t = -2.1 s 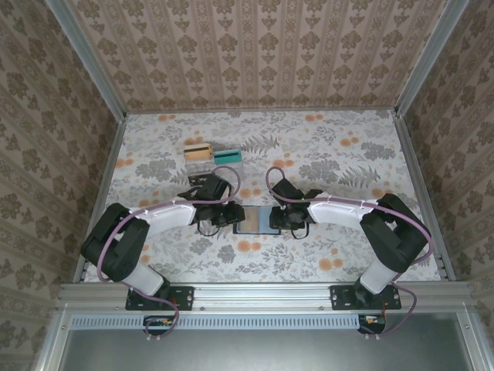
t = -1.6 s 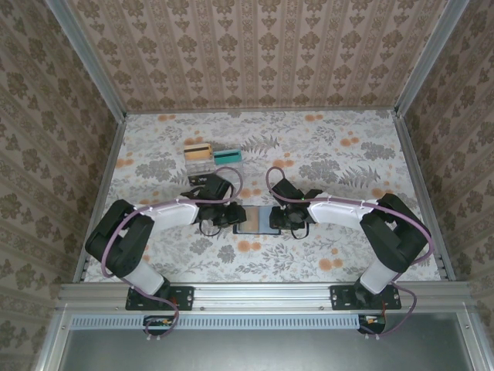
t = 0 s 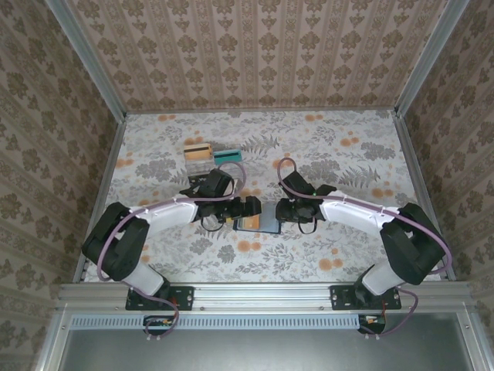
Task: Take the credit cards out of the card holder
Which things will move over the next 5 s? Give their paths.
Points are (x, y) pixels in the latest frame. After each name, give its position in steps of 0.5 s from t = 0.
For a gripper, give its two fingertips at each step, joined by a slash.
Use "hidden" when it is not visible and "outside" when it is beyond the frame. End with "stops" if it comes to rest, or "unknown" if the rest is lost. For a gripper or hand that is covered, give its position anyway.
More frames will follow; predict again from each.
orange credit card: (251, 216) (250, 216) (250, 216) (250, 216) (250, 216) (253, 216) (258, 216) (257, 216) (264, 216) (274, 213) (266, 199)
robot's left gripper: (238, 216)/(259, 211) (232, 212)/(238, 211) (236, 217)/(236, 217) (240, 220)/(240, 220) (240, 222)/(240, 222) (240, 222)/(240, 222) (240, 222)/(240, 222) (241, 222)/(241, 222) (241, 222)/(241, 222) (235, 218)/(244, 215) (248, 187)/(254, 182)
robot's right gripper: (280, 214)/(292, 216) (261, 207)/(268, 208) (256, 213)/(261, 214) (257, 216)/(261, 217) (257, 218)/(260, 219) (259, 218)/(260, 218) (266, 217)/(267, 217) (260, 215)/(262, 216) (268, 214)/(268, 214) (278, 212)/(278, 212) (270, 193)/(271, 193)

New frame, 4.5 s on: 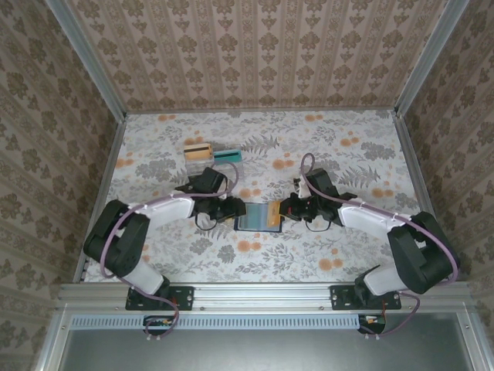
orange credit card: (274, 213) (266, 199) (260, 187) (260, 186) (247, 181) (222, 170) hidden hidden hidden hidden hidden
robot's left gripper: (235, 216)/(244, 213) (249, 186)/(254, 182) (252, 187)/(256, 184) (253, 183)/(253, 183) (245, 184)/(245, 184) (216, 170)/(216, 170) (199, 160)/(199, 160) (198, 157)/(198, 157) (199, 151)/(199, 152) (199, 152)/(199, 153) (196, 146)/(198, 155)
robot's right gripper: (278, 211)/(278, 211) (270, 192)/(270, 192) (265, 185)/(266, 185) (266, 185)/(266, 185) (263, 186)/(277, 194) (270, 186)/(287, 192) (279, 174)/(296, 181) (279, 167)/(294, 174) (276, 164)/(292, 173) stops

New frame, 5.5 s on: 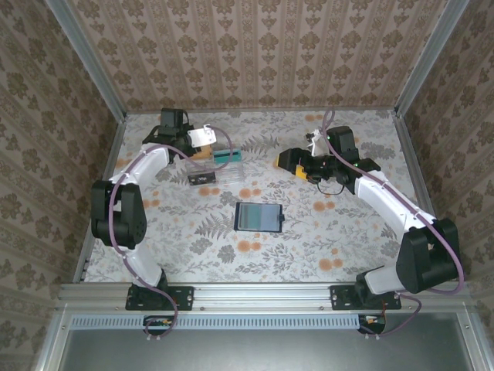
robot's left gripper: (194, 135)/(197, 145) (182, 114)/(201, 137) (163, 125)/(191, 132) (158, 161)/(183, 157) (184, 185)/(203, 181) (207, 204)/(222, 200) (227, 211)/(237, 207) (234, 216)/(244, 212) (238, 220)/(248, 216) (242, 219)/(252, 215) (247, 215)/(262, 210)
robot's right gripper: (276, 163)/(292, 172) (275, 166)/(292, 174) (259, 175)/(281, 178) (257, 192)/(283, 192) (275, 219)/(285, 219) (275, 224)/(284, 224) (274, 223)/(283, 223) stops

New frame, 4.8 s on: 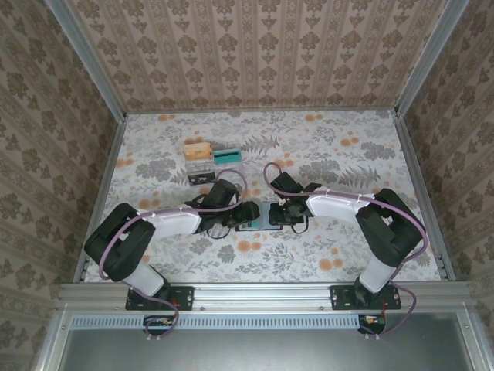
robot's left gripper: (245, 218)/(257, 214) (247, 216)/(265, 209) (246, 216)/(264, 210) (244, 216)/(263, 211) (247, 218)/(265, 213) (250, 217)/(271, 211) (250, 217)/(270, 212) (247, 213)/(248, 212) (246, 220)/(246, 220) stops
robot's right gripper: (273, 221)/(280, 221) (272, 220)/(283, 220) (279, 216)/(289, 216) (280, 221)/(288, 221) (280, 221)/(288, 221) (279, 221)/(289, 221) (287, 208)/(298, 209) (268, 208)/(273, 209) (264, 214)/(268, 215) (263, 217)/(265, 217) (268, 217)/(268, 217)

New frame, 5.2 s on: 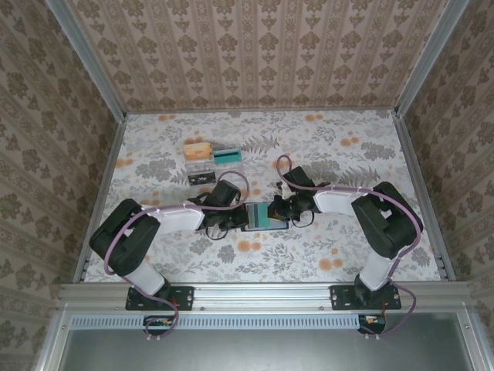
dark blue card holder: (265, 216) (265, 216) (273, 215) (278, 215) stops
teal credit card: (261, 215) (262, 215) (268, 213) (273, 213) (272, 213) (273, 214) (275, 214) (281, 213) (290, 210) (278, 185) (262, 170)
robot's left gripper: (246, 221)/(246, 221) (246, 221)/(246, 221) (245, 223)/(245, 223) (246, 221)/(246, 221) (261, 216)/(261, 216) (260, 218)/(260, 218) (260, 218)/(260, 218) (260, 218)/(260, 218) (256, 214)/(259, 213) (243, 178)/(253, 172) (246, 176)/(252, 171)
robot's right gripper: (268, 216)/(269, 217) (265, 215)/(265, 215) (276, 212)/(276, 212) (276, 212)/(281, 214) (277, 213)/(280, 214) (281, 215)/(281, 215) (280, 213)/(284, 215) (283, 211)/(283, 212) (294, 210)/(294, 210) (286, 181)/(286, 181) (266, 168)/(266, 168)

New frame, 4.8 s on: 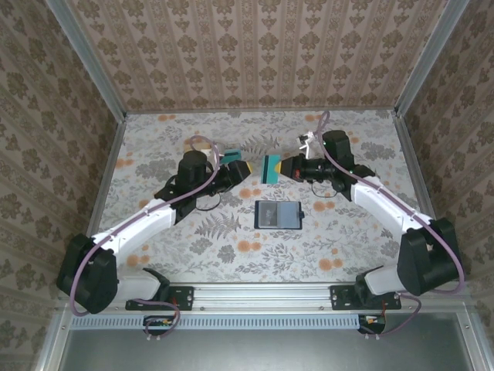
teal credit card: (270, 169) (257, 170) (254, 171) (241, 170) (225, 165) hidden hidden hidden (228, 157) stops
robot's left gripper: (244, 174)/(251, 169) (247, 173)/(252, 169) (247, 169)/(247, 169) (235, 165)/(236, 165) (210, 163)/(210, 163) (208, 165)/(208, 165) (217, 160)/(217, 160) (224, 152)/(224, 153) (227, 154)/(227, 154) (227, 157)/(227, 157) (226, 155)/(227, 160)
robot's right gripper: (275, 169)/(276, 169) (260, 171)/(260, 171) (259, 170)/(259, 170) (256, 168)/(270, 174) (267, 163)/(283, 167) (271, 162)/(288, 167) (275, 167)/(292, 171) stops

